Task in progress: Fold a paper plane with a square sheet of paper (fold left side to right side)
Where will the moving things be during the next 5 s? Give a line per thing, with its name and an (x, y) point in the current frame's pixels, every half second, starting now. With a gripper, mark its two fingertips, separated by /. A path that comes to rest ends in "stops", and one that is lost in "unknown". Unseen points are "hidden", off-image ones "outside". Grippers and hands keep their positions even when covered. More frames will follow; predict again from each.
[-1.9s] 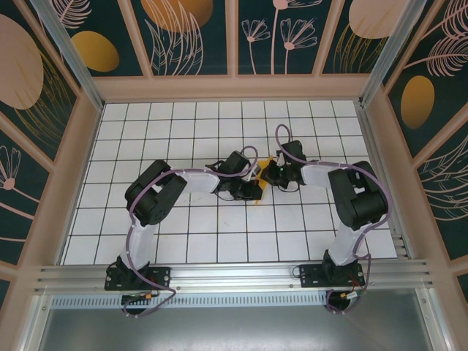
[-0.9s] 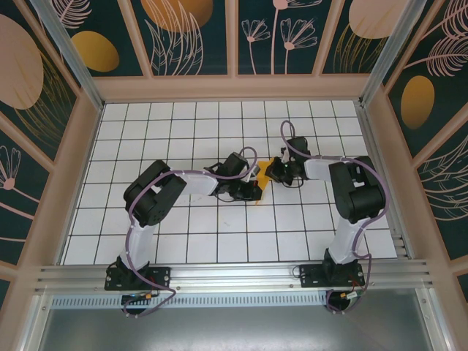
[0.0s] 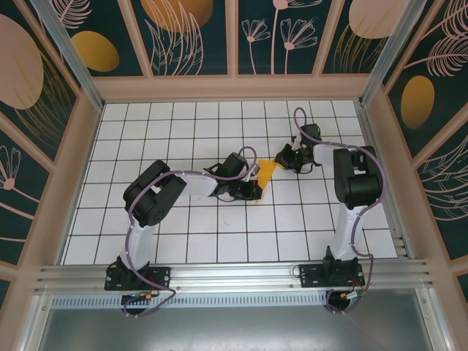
robot's left gripper: (261, 197)/(261, 197) (261, 197)/(261, 197) (261, 197)/(261, 197) (261, 197)/(261, 197) (261, 197)/(261, 197) (260, 198)/(260, 198) (256, 207)/(257, 207) (247, 204)/(251, 204) (232, 177)/(238, 177) (220, 164)/(229, 164) (213, 163)/(225, 163)
robot's right gripper: (276, 162)/(276, 162) (287, 153)/(287, 154) (267, 175)/(268, 175) (261, 179)/(261, 180) (260, 184)/(260, 184) (267, 176)/(267, 176) (266, 175)/(267, 175) (270, 158)/(277, 162) (268, 167)/(279, 174) (266, 173)/(267, 174) (276, 179)/(279, 181)

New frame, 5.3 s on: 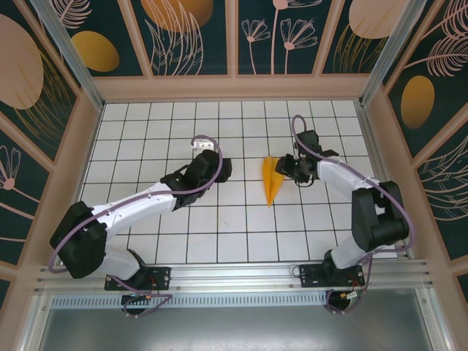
orange paper plane: (273, 177) (268, 169) (264, 160) (259, 148) stops
robot's left gripper: (208, 162)/(225, 162) (204, 162)/(224, 161) (200, 162)/(225, 160) (193, 162)/(220, 161) (191, 164)/(218, 167) (194, 164)/(220, 168) (176, 160)/(204, 159) (130, 164)/(157, 153) (120, 166)/(147, 156) (123, 170)/(149, 162) (119, 167)/(146, 161)
robot's right gripper: (279, 170)/(289, 174) (267, 184)/(277, 187) (269, 188)/(271, 189) (259, 157)/(259, 157) (259, 154)/(259, 154) (257, 156)/(261, 155) (261, 150)/(275, 150) (305, 155)/(331, 162) (321, 166)/(345, 174) (316, 156)/(340, 161) (317, 157)/(341, 160)

